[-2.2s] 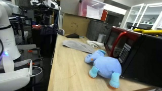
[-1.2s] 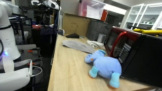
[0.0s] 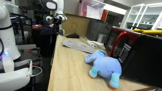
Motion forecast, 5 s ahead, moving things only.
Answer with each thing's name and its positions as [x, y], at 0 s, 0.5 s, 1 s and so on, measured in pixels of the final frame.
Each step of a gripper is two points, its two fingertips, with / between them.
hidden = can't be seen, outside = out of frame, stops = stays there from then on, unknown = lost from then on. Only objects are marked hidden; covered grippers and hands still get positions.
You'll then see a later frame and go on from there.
gray towel: [78, 46] [78, 46] [78, 46] [78, 46] [78, 46] [78, 45] [76, 43] [74, 41] stops
gripper: [58, 35]/[57, 32] [64, 35]/[63, 32] [70, 36]/[69, 34] [75, 42]/[73, 40] [74, 42]/[73, 41] [73, 39]/[73, 39] [71, 33]/[71, 33] [72, 31]/[71, 30] [76, 31]/[77, 30] [74, 37]/[75, 35] [76, 41]/[77, 39]

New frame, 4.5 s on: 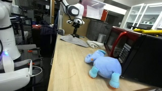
gray towel: [74, 41] [74, 41] [74, 41] [74, 40] [74, 41] [75, 41] [76, 46] [75, 48] [75, 49] stops
gripper: [74, 37]/[75, 35] [76, 42]/[77, 39] [77, 44]/[78, 42] [77, 42]/[77, 42] [77, 43]/[77, 43] [82, 39]/[82, 39] [83, 43]/[83, 43] [83, 40]/[83, 40] [84, 31]/[83, 31] [75, 28]/[73, 26] [67, 32]/[65, 29]

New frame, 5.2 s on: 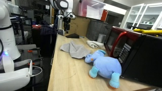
gray towel: [75, 50] [75, 50] [75, 50] [75, 50] [75, 50] [75, 50] [75, 50] [75, 50] [72, 47] [66, 42] [62, 38]
gripper: [67, 33]/[65, 31] [69, 37]/[67, 35] [73, 41]/[72, 39] [75, 42]/[74, 42] [73, 43]/[73, 42] [73, 41]/[73, 39] [71, 43]/[70, 42] [71, 41]/[71, 41] [71, 38]/[71, 38] [63, 30]/[63, 30] [61, 24]/[61, 24]

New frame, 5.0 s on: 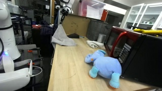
gray towel: [62, 38] [63, 40] [63, 40] [63, 40] [63, 40] [64, 40] [64, 41] [67, 42] [71, 43] [76, 45] [76, 46]
gripper: [61, 24]/[61, 24] [66, 26]/[66, 25] [69, 34]/[69, 32] [73, 40]/[71, 37] [76, 43]/[73, 41] [77, 46]/[75, 44] [77, 46]/[77, 46] [84, 43]/[84, 43] [91, 40]/[91, 40] [97, 42]/[97, 42] [102, 42]/[99, 43]

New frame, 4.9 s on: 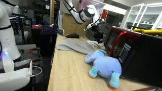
gray towel: [76, 46] [76, 46] [76, 46] [76, 46] [76, 46] [76, 46] [77, 47] [75, 49] stops
gripper: [101, 43]/[99, 43] [96, 37]/[92, 36] [81, 36]/[77, 35] [67, 41]/[65, 39] [61, 44]/[61, 44] [61, 46]/[61, 46] [64, 49]/[64, 49] [59, 54]/[59, 54] [49, 51]/[49, 51] [56, 38]/[56, 38] [62, 35]/[62, 35]

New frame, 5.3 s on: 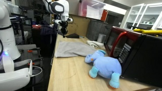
gripper: [64, 37]/[64, 37] [63, 43]/[63, 43] [62, 43]/[62, 43] [53, 42]/[53, 42] [57, 33]/[57, 33] [65, 30]/[65, 30] [70, 34]/[70, 34] [79, 37]/[79, 37] [81, 38]/[81, 38] [81, 40]/[82, 38] [84, 45]/[85, 43]

